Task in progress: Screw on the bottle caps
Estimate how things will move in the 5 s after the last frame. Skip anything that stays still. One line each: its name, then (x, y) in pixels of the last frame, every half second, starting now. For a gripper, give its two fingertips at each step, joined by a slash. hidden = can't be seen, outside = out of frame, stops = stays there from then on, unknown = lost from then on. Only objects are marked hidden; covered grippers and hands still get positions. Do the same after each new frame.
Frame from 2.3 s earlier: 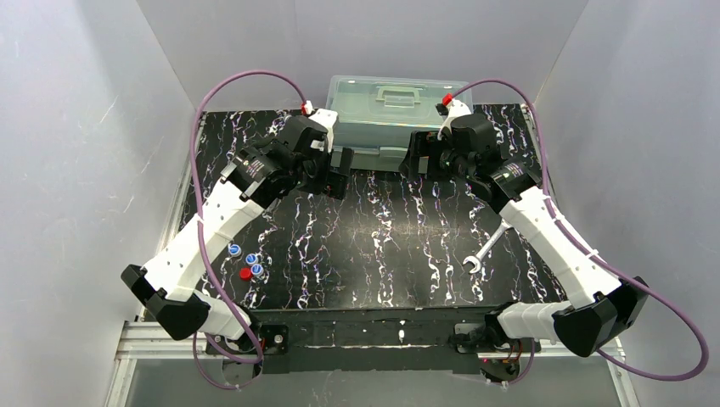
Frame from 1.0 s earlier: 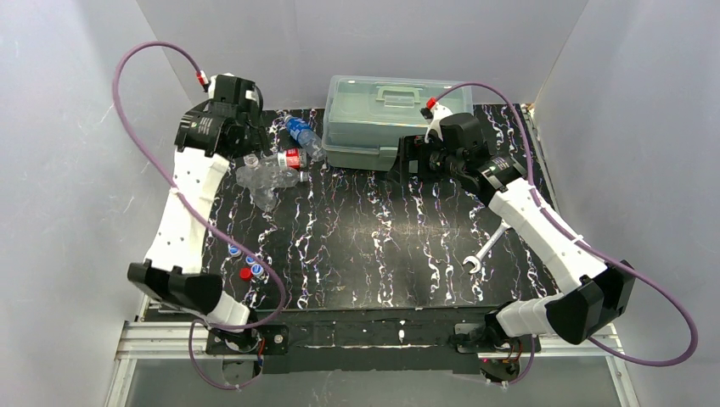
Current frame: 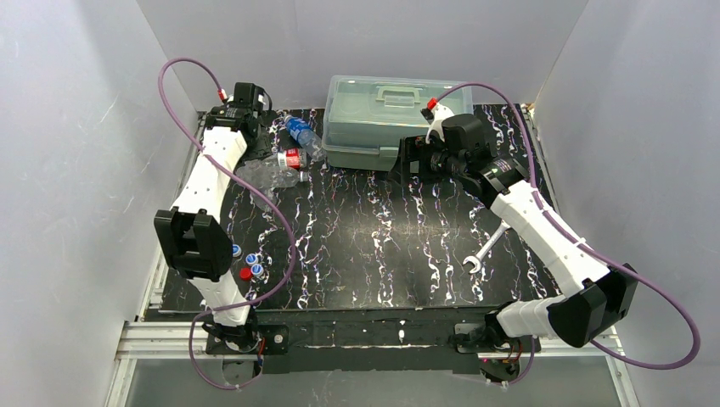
clear plastic bottle: (259, 186) (259, 187) (272, 199) (322, 218) (332, 220) (336, 219) (340, 218) (343, 191) (338, 174) (331, 177) (327, 175)
robot's left gripper: (241, 163)/(258, 158) (245, 165)/(257, 162) (260, 178)/(272, 177) (308, 192)/(319, 192) (323, 192)/(334, 193) (324, 187)/(334, 188) (318, 178)/(345, 178) (293, 158)/(330, 160) (307, 182)/(337, 194) (324, 181)/(347, 194) (330, 182)/(342, 188)
robot's right gripper: (390, 174)/(419, 170) (390, 174)/(418, 170) (356, 188)/(381, 175) (324, 221)/(342, 198) (320, 219)/(335, 199) (320, 210)/(331, 198) (327, 200)/(338, 192) (349, 175)/(362, 172) (337, 149)/(348, 147) (321, 153)/(329, 150) (320, 152)/(328, 149)

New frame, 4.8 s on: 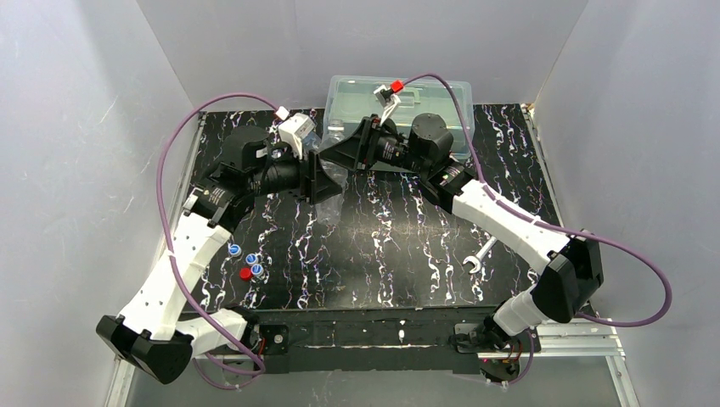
clear plastic bottle: (331, 177) (312, 169) (280, 155) (263, 141) (260, 137) (259, 137) (259, 137) (261, 137) (280, 144) (314, 168) (328, 182)
robot's left gripper: (331, 182)/(342, 188) (310, 179)/(325, 183) (271, 156)/(290, 158) (255, 147)/(275, 148) (257, 146)/(277, 146) (254, 146)/(274, 146) (254, 147)/(274, 147) (256, 147)/(276, 147) (275, 153)/(293, 155) (315, 177)/(329, 183) (339, 205)/(347, 217)
robot's right gripper: (320, 152)/(329, 149) (340, 152)/(364, 148) (322, 205)/(349, 193) (280, 274)/(292, 257) (263, 286)/(274, 267) (252, 283)/(263, 264) (248, 277)/(257, 261) (253, 269)/(258, 260) (298, 252)/(305, 244) (359, 203)/(369, 200) (395, 156)/(403, 156)

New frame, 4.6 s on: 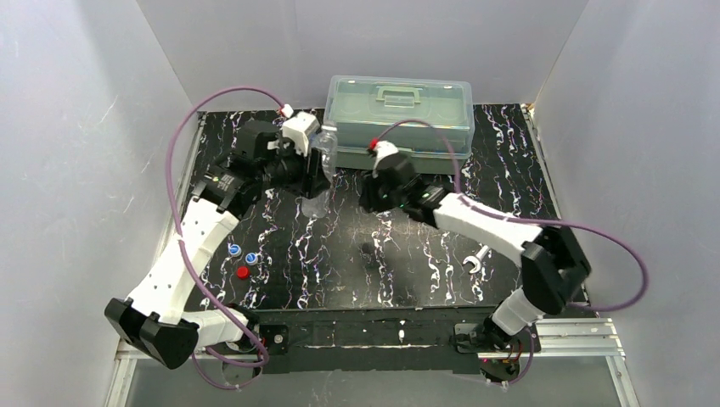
clear plastic bottle: (319, 172) (329, 184) (339, 196) (343, 202) (345, 206) (346, 208) (348, 207) (352, 202) (352, 200) stops
blue and white bottle cap: hidden hidden (366, 161) (366, 165) (366, 170) (366, 174) (368, 176) (371, 171) hidden hidden (375, 162)
robot's left gripper: (316, 178)/(330, 184) (339, 205)/(347, 217) (341, 203)/(348, 217) (343, 199)/(350, 214) (343, 203)/(350, 217) (345, 206)/(351, 221) (345, 211)/(351, 225) (347, 209)/(354, 222) (347, 202)/(356, 215) (344, 202)/(354, 214) (348, 196)/(358, 208)
robot's right gripper: (360, 202)/(370, 199) (395, 155)/(403, 156) (378, 144)/(382, 145) (366, 157)/(369, 157) (365, 161)/(369, 161) (362, 165)/(366, 164) (362, 172)/(368, 170) (364, 172)/(371, 169) (365, 167)/(374, 164) (361, 168)/(372, 166) (356, 173)/(374, 170)

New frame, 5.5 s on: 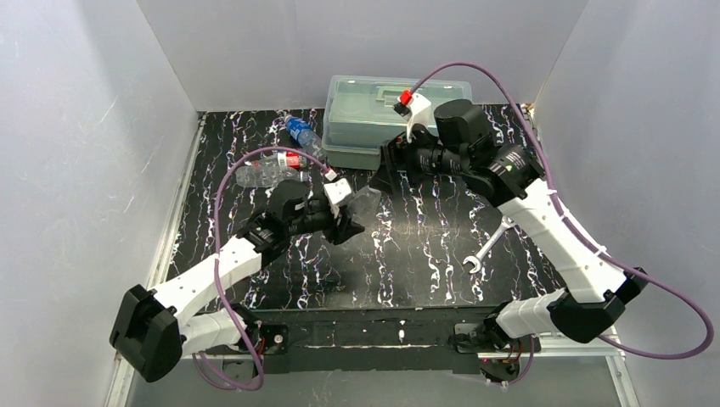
clear plastic bottle: (357, 210) (352, 226) (350, 229) (349, 230) (348, 226) (344, 208) (341, 195) (342, 192) (344, 195) (347, 212) (347, 228)
blue and white bottle cap: (377, 186) (374, 199) (373, 201) (372, 203) (370, 197) (366, 179) (361, 162) (361, 158) (363, 159) (368, 181) (369, 196)
robot's left gripper: (357, 214)/(364, 228) (355, 233)/(359, 248) (353, 233)/(357, 249) (352, 234)/(356, 250) (349, 227)/(354, 243) (338, 202)/(348, 215) (333, 193)/(344, 204) (335, 185)/(347, 197) (345, 200)/(354, 213) (349, 226)/(353, 240) (348, 229)/(352, 244)
robot's right gripper: (369, 182)/(392, 166) (377, 201)/(388, 184) (373, 203)/(383, 187) (369, 205)/(377, 191) (366, 198)/(372, 191) (361, 170)/(371, 167) (357, 159)/(367, 158) (351, 165)/(377, 162) (370, 174)/(393, 161) (366, 186)/(378, 169) (365, 192)/(374, 179)

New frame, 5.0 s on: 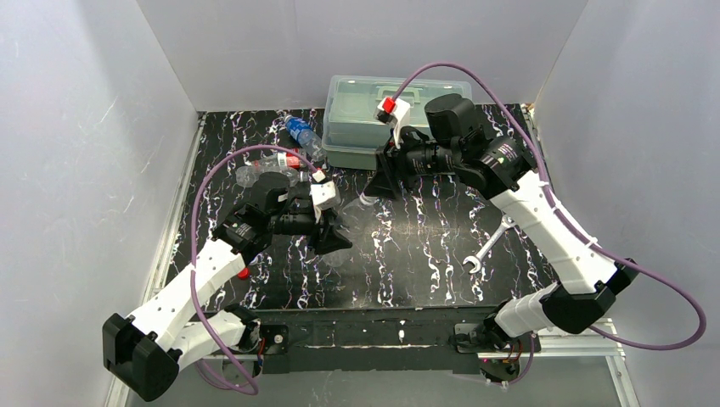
clear plastic bottle: (347, 228) (345, 228) (344, 228) (340, 223) (336, 212) (335, 199) (337, 191) (339, 186) (341, 197) (343, 217) (343, 217)
blue and white bottle cap: (369, 196) (368, 195) (365, 193) (361, 190) (356, 181) (354, 169) (355, 160) (354, 153) (356, 163) (360, 183) (359, 183)
robot's left gripper: (349, 229)/(352, 244) (349, 229)/(352, 244) (347, 229)/(351, 243) (342, 222)/(347, 237) (329, 206)/(338, 220) (327, 195)/(337, 207) (328, 188)/(340, 200) (333, 182)/(345, 193) (344, 199)/(351, 212) (347, 219)/(351, 233) (346, 220)/(350, 235)
robot's right gripper: (364, 190)/(374, 176) (366, 194)/(373, 183) (363, 194)/(369, 186) (356, 190)/(361, 183) (351, 178)/(358, 174) (350, 165)/(360, 165) (352, 158)/(362, 158) (346, 164)/(374, 163) (362, 168)/(380, 154) (358, 180)/(369, 163) (355, 185)/(364, 169)

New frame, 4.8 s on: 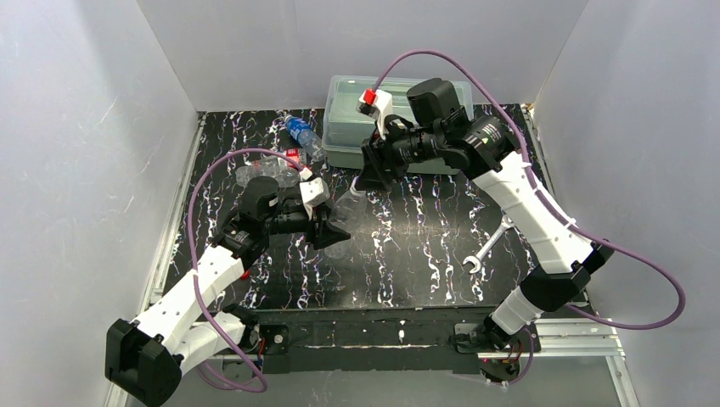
clear plastic bottle: (343, 219) (343, 213) (342, 208) (341, 199) (340, 189) (338, 189) (343, 208) (346, 222) (346, 224) (344, 216) (342, 197)
blue and white bottle cap: (359, 184) (358, 180) (357, 175) (356, 168) (354, 159) (352, 156) (358, 175) (362, 188) (362, 190) (360, 183) (357, 165)
robot's left gripper: (346, 220)/(350, 235) (346, 220)/(350, 235) (344, 213)/(349, 227) (337, 199)/(347, 212) (334, 190)/(345, 201) (335, 194)/(346, 205) (349, 216)/(354, 231) (349, 225)/(352, 240) (349, 225)/(352, 240) (346, 219)/(351, 233) (335, 193)/(345, 206)
robot's right gripper: (355, 186)/(364, 170) (356, 189)/(362, 178) (355, 182)/(361, 175) (353, 169)/(363, 166) (350, 158)/(363, 157) (353, 162)/(382, 154) (357, 178)/(370, 162) (353, 187)/(363, 172) (355, 191)/(362, 179) (356, 186)/(361, 179) (350, 160)/(360, 157)

